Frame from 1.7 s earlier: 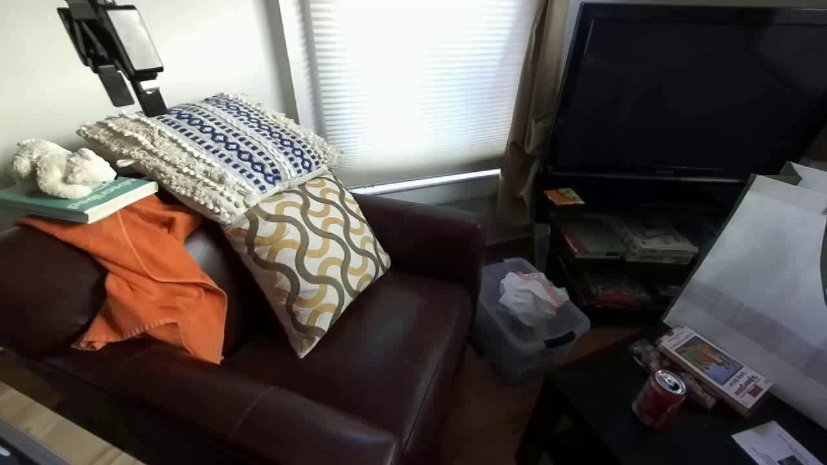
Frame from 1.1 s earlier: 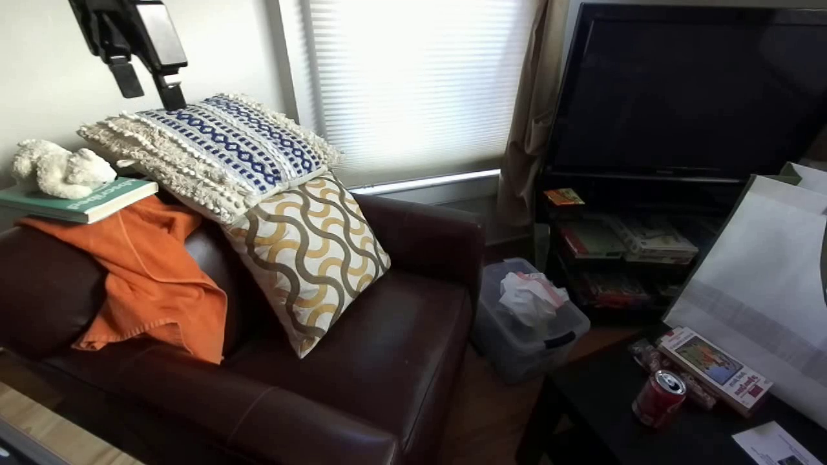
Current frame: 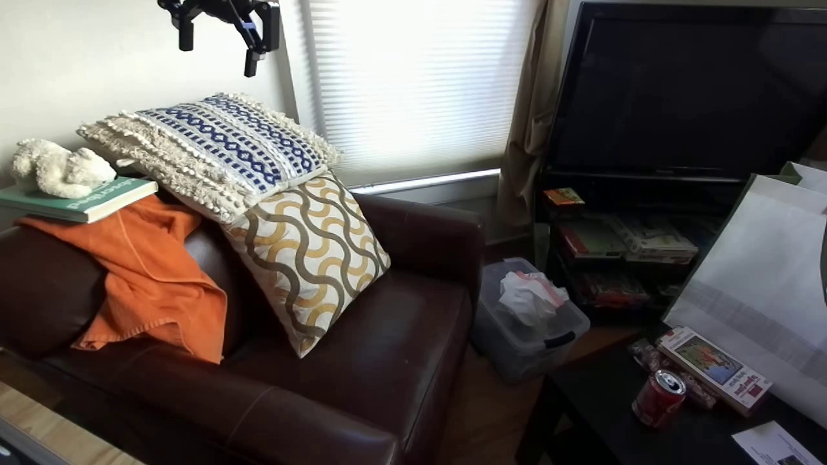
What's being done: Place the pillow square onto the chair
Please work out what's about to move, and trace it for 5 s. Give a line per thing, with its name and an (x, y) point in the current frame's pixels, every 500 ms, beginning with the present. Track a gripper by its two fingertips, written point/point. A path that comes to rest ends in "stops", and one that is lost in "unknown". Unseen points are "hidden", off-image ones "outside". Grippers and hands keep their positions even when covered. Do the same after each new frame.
gripper: (249, 77)/(190, 55) (262, 86)/(208, 58) (264, 135)/(221, 102) (264, 138)/(222, 106) (276, 157)/(238, 132) (275, 162)/(239, 138) (275, 161)/(239, 137) (275, 161)/(239, 137) (273, 161)/(238, 137) (279, 171)/(251, 145) (283, 177)/(258, 149)

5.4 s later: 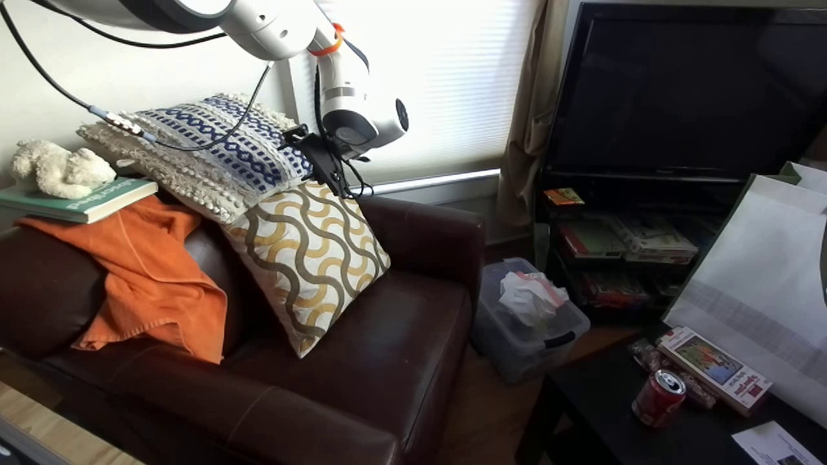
blue and cream fringed pillow: (213, 154) (213, 154) (213, 154) (209, 153) (206, 152) (213, 150) (246, 153) (292, 159) (328, 169) (360, 180) (399, 189)
gripper: (302, 181)/(280, 153) (292, 188)/(272, 160) (291, 195)/(275, 167) (269, 188)/(257, 158) (264, 186)/(253, 157) (269, 170)/(263, 158) (286, 150)/(283, 147) (341, 148)/(339, 145) (368, 168)/(366, 165) (371, 171)/(368, 167) (421, 178)/(417, 175)

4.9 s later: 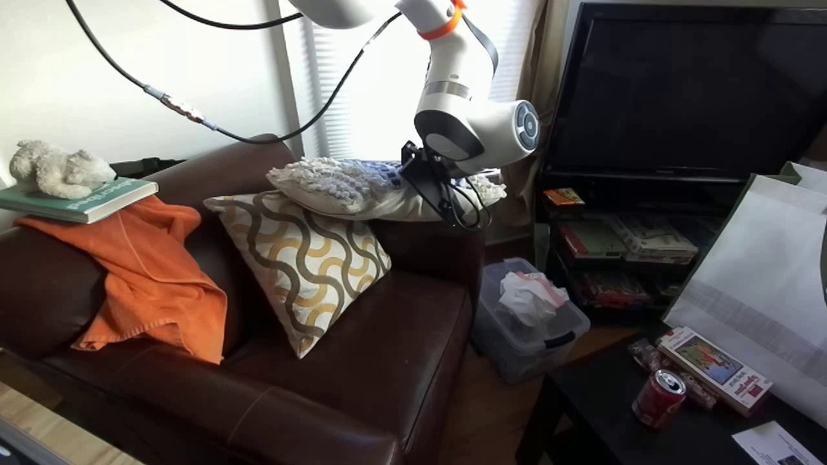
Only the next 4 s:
blue and cream fringed pillow: (382, 189) (443, 191) (445, 227) (417, 241) (410, 238) (325, 240) (315, 250) (312, 257) (307, 261)
gripper: (405, 180)/(402, 177) (443, 158)/(439, 155) (433, 163)/(429, 161) (381, 182)/(377, 180) (379, 188)/(375, 186) (343, 173)/(340, 171) (322, 182)/(319, 181) (314, 189)/(311, 188) (304, 178)/(293, 173)

